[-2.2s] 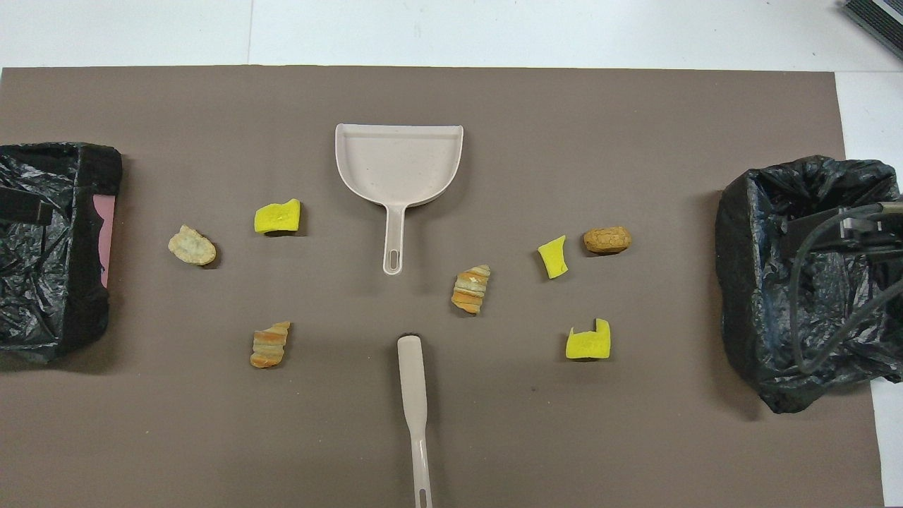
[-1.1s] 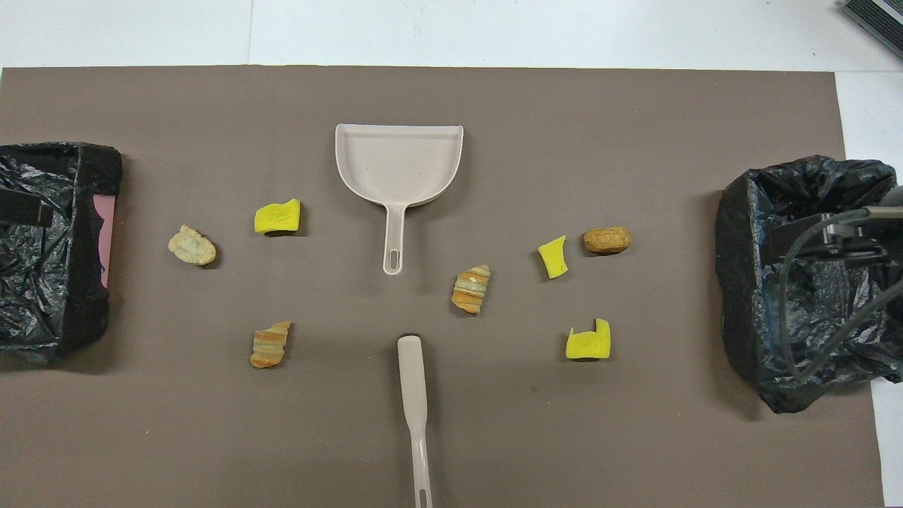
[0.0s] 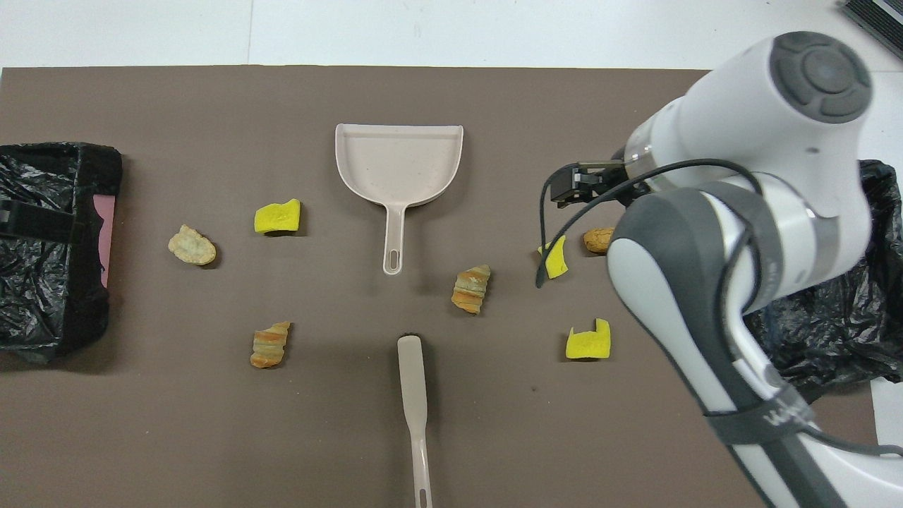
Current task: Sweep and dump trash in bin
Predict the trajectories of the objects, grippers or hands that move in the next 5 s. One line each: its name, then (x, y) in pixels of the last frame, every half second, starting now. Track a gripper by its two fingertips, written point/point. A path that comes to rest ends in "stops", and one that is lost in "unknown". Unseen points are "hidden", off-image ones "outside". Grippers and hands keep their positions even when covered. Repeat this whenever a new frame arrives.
beige dustpan: (398, 178) (398, 178) (398, 178) (398, 178) (397, 177) (407, 164) (442, 134) (475, 127) (490, 158) (490, 171) (488, 173)
beige hand brush: (415, 416) (415, 416) (415, 416) (415, 416) (415, 416) (415, 416) (415, 416) (415, 416) (415, 416) (415, 416) (402, 401)
robot's left gripper: (70, 232)/outside (151, 329)/(72, 311) (194, 345)/(118, 333) (191, 343)/(116, 333) (199, 348)/(125, 337) (202, 351)/(130, 340) (267, 362)/(196, 353) (390, 402)/(326, 397) (443, 434)/(387, 430) (442, 453)/(389, 451) (424, 455)/(409, 455)
robot's right gripper: (625, 205)/(564, 202) (517, 201)/(459, 197) (453, 209)/(397, 202) (418, 230)/(373, 228) (411, 242)/(378, 242) (409, 239)/(392, 239) (451, 195)/(433, 196) (536, 179)/(520, 187) (565, 193)/(554, 206) (571, 195)/(563, 210) (569, 197)/(562, 211)

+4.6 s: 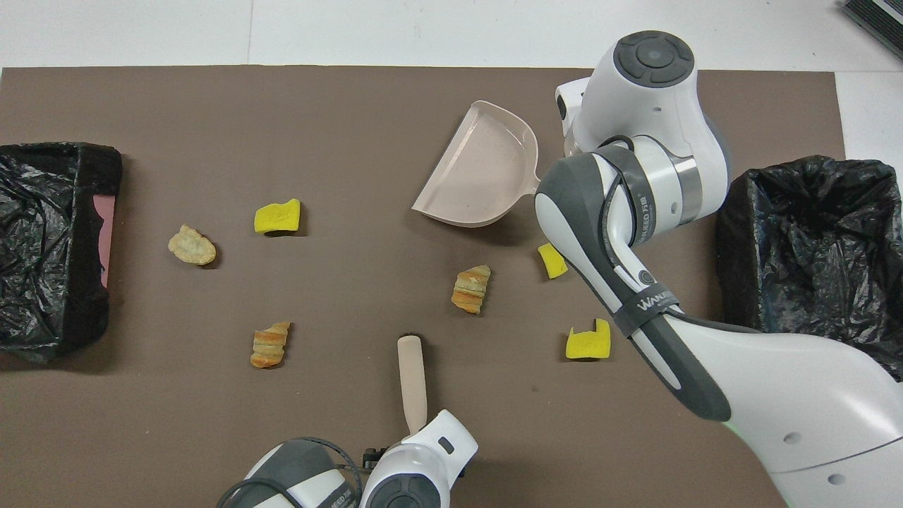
beige dustpan: (490, 172) (487, 174) (479, 178) (431, 211) (413, 232) (412, 241) (408, 247) (407, 249) stops
beige hand brush: (415, 416) (400, 398) (375, 370) (265, 300) (168, 265) (146, 266) (196, 254) (247, 254) (309, 270) (345, 267) (325, 283)
pale bread piece: (192, 246) (192, 246) (192, 246) hidden (192, 246) (193, 246) (231, 246) (279, 257) hidden (391, 286) (393, 291)
yellow sponge chunk: (278, 217) (278, 217) (278, 217) (278, 217) (278, 217) (278, 217) (278, 217) (296, 216) (370, 237) (405, 245) (412, 250)
robot's left gripper: (442, 454)/(390, 453) (423, 456)/(408, 456) (389, 407)/(374, 410) (287, 327)/(271, 331) (167, 293)/(151, 298) (160, 300)/(144, 304) (206, 289)/(191, 290) (243, 290)/(229, 288) (309, 307)/(296, 303) (359, 311)/(345, 307) (332, 321)/(316, 321)
robot's right gripper: (570, 195)/(563, 210) (570, 197)/(562, 211) (562, 197)/(555, 213) (496, 223)/(490, 240) (490, 236)/(486, 253) (490, 235)/(489, 252) (489, 240)/(487, 257) stops

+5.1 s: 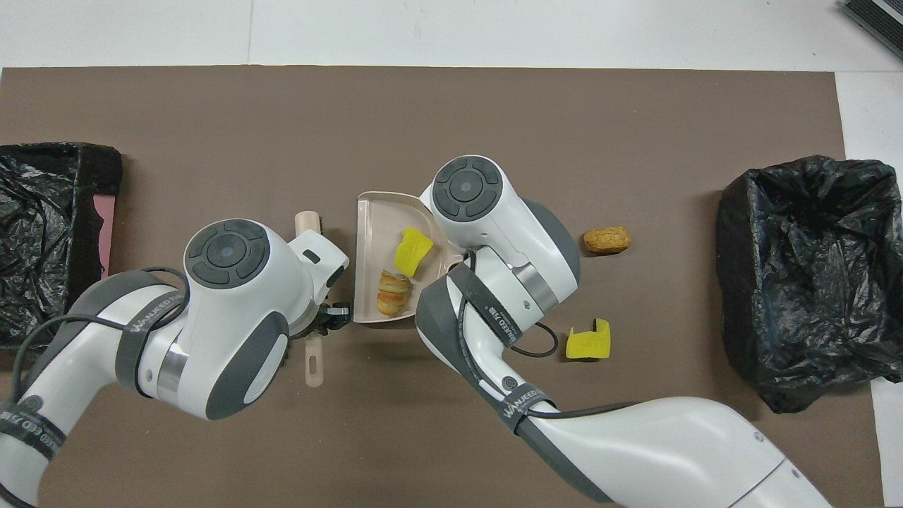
beige dustpan: (406, 258) (397, 288) (401, 298) (401, 298) (401, 298) (401, 298) (402, 295) (429, 259) (501, 218) (604, 206) (725, 214)
beige hand brush: (310, 292) (256, 332) (226, 359) (245, 373) (299, 353) (340, 334) (343, 328) (333, 342) (355, 383) (363, 402) (363, 409)
pale bread piece: (394, 294) (391, 326) (396, 334) (397, 334) (397, 334) (397, 334) (397, 333) (419, 299) (488, 260) (586, 250) (702, 257)
yellow sponge chunk: (412, 253) (403, 280) (406, 288) (406, 288) (406, 288) (406, 288) (408, 285) (437, 252) (509, 212) (610, 201) (729, 210)
striped croissant piece: hidden (269, 344) (269, 344) (277, 343) (322, 318) (371, 299) (375, 295) (403, 258) (472, 216) (570, 204) (687, 210)
robot's left gripper: (321, 328)/(305, 330) (273, 364)/(256, 369) (244, 387)/(228, 393) (264, 405)/(249, 411) (320, 382)/(305, 388) (358, 366)/(344, 369) (359, 360)/(344, 363) (346, 376)/(330, 378) (360, 407)/(345, 409) (378, 447)/(363, 449) (384, 435)/(346, 440)
robot's right gripper: (490, 246)/(491, 263) (478, 258)/(481, 275) (482, 264)/(486, 281) (482, 264)/(486, 281) (483, 266)/(486, 283) (483, 267)/(486, 284) (484, 266)/(487, 283) (518, 241)/(520, 258) (590, 201)/(591, 219) (693, 188)/(694, 207) (832, 203)/(834, 222)

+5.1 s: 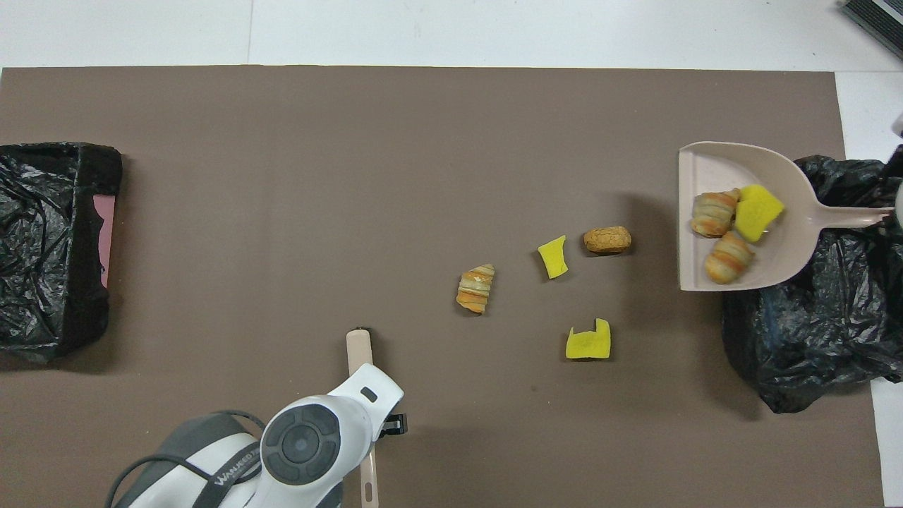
beige dustpan: (755, 216) (890, 256) (902, 298) hidden hidden hidden (826, 267) (705, 242) (602, 220) (517, 203) (447, 195)
pale bread piece: (729, 258) (858, 295) (892, 334) (832, 334) (832, 334) (832, 334) hidden hidden (832, 334) stops
yellow sponge chunk: (758, 212) (887, 246) hidden hidden hidden (865, 261) hidden hidden (865, 261) stops
striped croissant piece: (715, 212) (845, 247) (877, 285) (845, 296) (841, 294) (841, 294) hidden hidden (841, 294) stops
robot's left gripper: (387, 421)/(339, 426) (342, 329)/(280, 326) (244, 255)/(170, 244) (147, 216)/(63, 200) (138, 211)/(54, 194) (126, 222)/(41, 206) (123, 219)/(36, 212) (119, 220)/(31, 216) stops
robot's right gripper: (876, 210)/(878, 230) outside outside outside outside outside outside (825, 263)/(820, 283) (683, 277)/(670, 292) (572, 276)/(553, 283) (455, 280)/(436, 281)

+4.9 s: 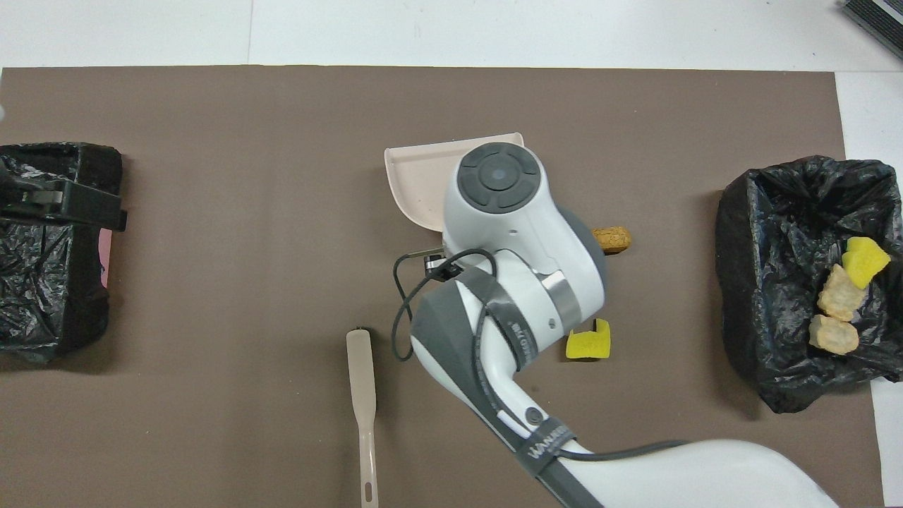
beige dustpan: (461, 192) (395, 207) (388, 212) (388, 212) (388, 212) (388, 212) (388, 212) (388, 212) (388, 211) (391, 207) (391, 189)
beige hand brush: (363, 411) (363, 411) (363, 411) hidden (363, 411) (363, 411) (363, 411) (369, 409) (410, 397) (465, 376) (550, 347)
robot's left gripper: (117, 220)/(29, 216) (117, 220)/(29, 216) (117, 220)/(29, 216) (117, 226)/(29, 222) (152, 214)/(67, 206) (322, 229)/(256, 214) (389, 251)/(334, 239) (405, 279)/(355, 266) (403, 279)/(356, 274) (388, 282)/(367, 279) (374, 266)/(357, 261)
robot's right gripper: (480, 276)/(462, 278) (399, 285)/(381, 285) (405, 287)/(353, 289) (385, 367)/(328, 380) (389, 439)/(341, 451) (386, 452)/(348, 459) (385, 453)/(354, 458) (378, 455)/(363, 457) (416, 447)/(400, 447) (472, 426)/(457, 424) (544, 393)/(528, 390)

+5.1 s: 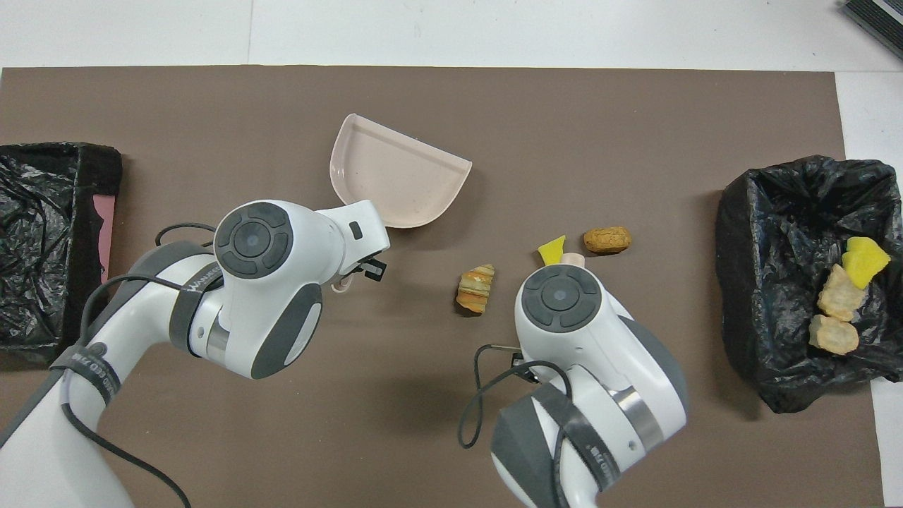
beige dustpan: (391, 183) (379, 212) (376, 245) (385, 274) (379, 284) (378, 283) (379, 281) (386, 284) (407, 305) (417, 318) (419, 323)
beige hand brush: (571, 340) (654, 293) (642, 287) (588, 295) (515, 307) (446, 323) (468, 328) hidden (631, 411) (601, 394) (554, 368)
striped croissant piece: (476, 288) (476, 288) (476, 288) (476, 288) (458, 297) (409, 320) (394, 320) (399, 322) (417, 343) (426, 356) (427, 361)
small yellow sponge wedge: (553, 257) (553, 257) (550, 258) (536, 264) (481, 279) (407, 293) (397, 291) (404, 294) (423, 314) (433, 326) (434, 331)
small brown bread roll: (607, 240) (607, 240) (594, 241) (547, 245) (478, 251) (409, 261) (399, 258) (404, 261) (427, 282) (437, 294) (439, 299)
notched yellow sponge piece: hidden (588, 341) (588, 341) (588, 341) hidden (588, 341) (588, 341) hidden (588, 341) (565, 331) (528, 313)
robot's left gripper: (364, 261)/(347, 254) (314, 266)/(304, 252) (293, 276)/(287, 260) (303, 307)/(299, 290) (297, 316)/(293, 299) (298, 318)/(293, 301) (299, 313)/(295, 296) (302, 312)/(298, 294) (329, 326)/(327, 308) (337, 343)/(336, 326) (335, 344)/(333, 326)
robot's right gripper: (567, 386)/(551, 383) (660, 333)/(644, 333) (652, 324)/(638, 326) (604, 335)/(590, 337) (530, 344)/(516, 346) (442, 366)/(428, 368) (487, 368)/(472, 369) (578, 386)/(562, 385) (627, 446)/(610, 442) (611, 450)/(596, 446) (556, 415)/(542, 412)

